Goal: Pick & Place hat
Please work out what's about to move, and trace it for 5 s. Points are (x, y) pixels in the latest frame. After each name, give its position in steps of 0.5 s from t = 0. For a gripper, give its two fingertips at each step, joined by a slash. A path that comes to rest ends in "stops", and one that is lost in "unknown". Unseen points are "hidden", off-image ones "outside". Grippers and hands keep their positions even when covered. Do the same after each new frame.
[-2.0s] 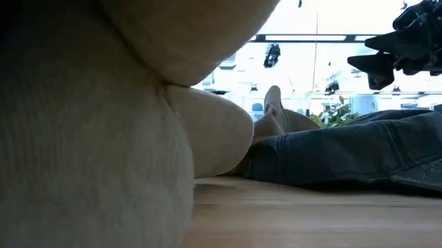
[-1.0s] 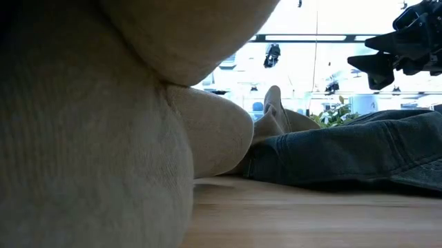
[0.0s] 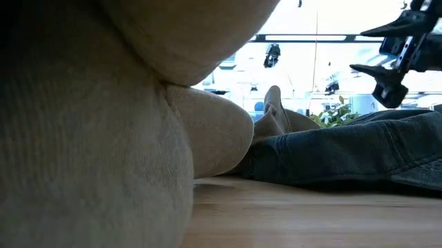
light beige cap: (278, 134) (278, 134) (278, 134) (278, 138) (279, 145) (277, 95) (255, 51) (260, 92) (258, 118) (251, 134) (251, 134)
robot's right gripper: (357, 40)/(349, 67) (340, 55)/(343, 80) (327, 98)/(347, 120) (302, 130)/(324, 150) (292, 154)/(295, 157) (283, 91)/(283, 91) (283, 21)/(283, 21) (290, 75)/(290, 75) (275, 102)/(279, 104) (270, 83)/(282, 91) (264, 74)/(272, 88)

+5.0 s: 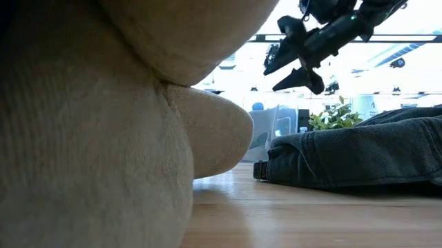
robot's left gripper: (112, 63)/(108, 59) outside outside (91, 115)/(94, 105) (79, 157)/(86, 149) (116, 125)/(120, 115) (128, 27)/(130, 14) outside outside outside outside
robot's right gripper: (264, 74)/(272, 88) (259, 82)/(269, 105) (204, 121)/(218, 140) (173, 134)/(190, 152) (135, 130)/(149, 151) (127, 103)/(134, 117) (152, 36)/(152, 36) (207, 37)/(207, 37) (188, 84)/(188, 85) (170, 70)/(180, 79) (175, 34)/(185, 45)

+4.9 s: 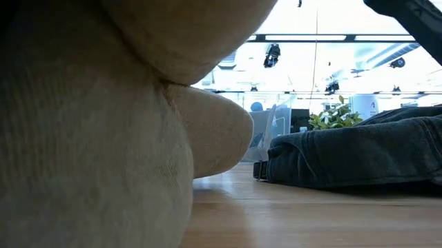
tan cap: (173, 31) (173, 31) (173, 31) (173, 31) (155, 29) (152, 31) (186, 42) (221, 54) (195, 57) (188, 46) (240, 62)
tan cap: (107, 138) (107, 138) (107, 138) (107, 138) (104, 136) (108, 138) (126, 146) (145, 155) (123, 158) (112, 156) (139, 154)
robot's left gripper: outside (88, 11)/outside (74, 14)/outside outside outside (102, 91)/(103, 62) (119, 93)/(121, 67) (96, 43)/(96, 8) outside outside outside
robot's right gripper: (173, 39)/(183, 50) (191, 48)/(200, 60) (242, 61)/(249, 83) (213, 47)/(228, 89) (193, 10)/(217, 71) outside/(201, 56) (158, 52)/(192, 109) (169, 114)/(171, 117) (157, 33)/(157, 33) outside (263, 56)/(263, 56)

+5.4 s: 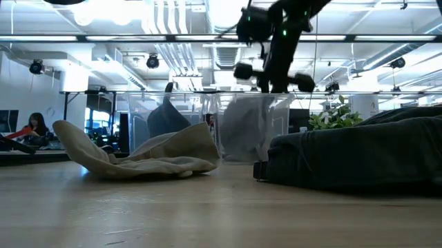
tan cap: (139, 154) (139, 154) (139, 154) (139, 154) (116, 154) (93, 153) (69, 153) (89, 155) (110, 157) (129, 144) (148, 128)
robot's left gripper: outside outside outside (131, 82)/(134, 72) (16, 189)/(15, 190) (57, 75)/(65, 74) (100, 162)/(109, 158) (160, 93)/(165, 80) (137, 142)/(143, 134) (156, 150)/(163, 140) (167, 91)/(172, 76)
robot's right gripper: (265, 107)/(265, 107) (262, 111)/(267, 112) (250, 54)/(258, 60) (270, 77)/(279, 89) (249, 95)/(260, 107) (223, 83)/(234, 96) (212, 75)/(223, 89) (234, 105)/(249, 121) (201, 116)/(227, 144) (162, 115)/(188, 143) (202, 148)/(203, 149)

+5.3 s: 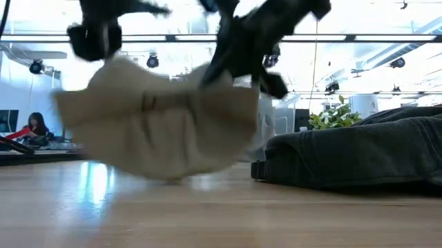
tan cap: (159, 118) (217, 94) (245, 103) (245, 112) (244, 112) (246, 114) (246, 114) (246, 114) hidden hidden hidden
dark grey cap: (363, 152) (363, 152) (363, 152) (363, 152) (363, 152) (363, 152) (364, 156) (365, 156) (348, 151) (334, 141) (324, 128)
robot's left gripper: (176, 3)/outside outside outside outside outside outside (276, 51)/(284, 34) (354, 60)/(367, 45) (313, 182)/(326, 179) (321, 188)/(337, 183) (322, 191)/(338, 185)
robot's right gripper: (203, 88)/(204, 88) (263, 34)/(263, 34) (262, 109)/(262, 109) (258, 113)/(265, 114) (255, 48)/(265, 52) (308, 66)/(318, 75) outside outside outside outside (404, 56)/(421, 101)

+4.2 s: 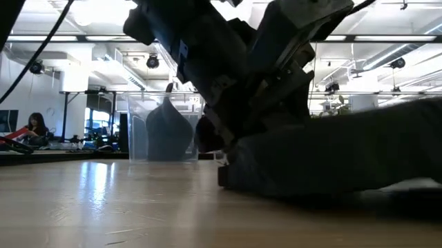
dark grey cap: (340, 149) (330, 136) (320, 123) (315, 112) (255, 54) (201, 68) (176, 108) (170, 115) stops
robot's left gripper: (314, 187)/(329, 183) (319, 192)/(336, 187) (323, 190)/(340, 185) (286, 119)/(297, 113) outside outside outside outside outside outside outside
robot's right gripper: outside outside (364, 32)/(375, 77) (370, 41)/(373, 57) (272, 1)/(272, 1) (205, 37)/(206, 37) (174, 91)/(174, 91) (174, 91)/(182, 96) outside/(193, 10) outside/(243, 15) (295, 15)/(296, 28)

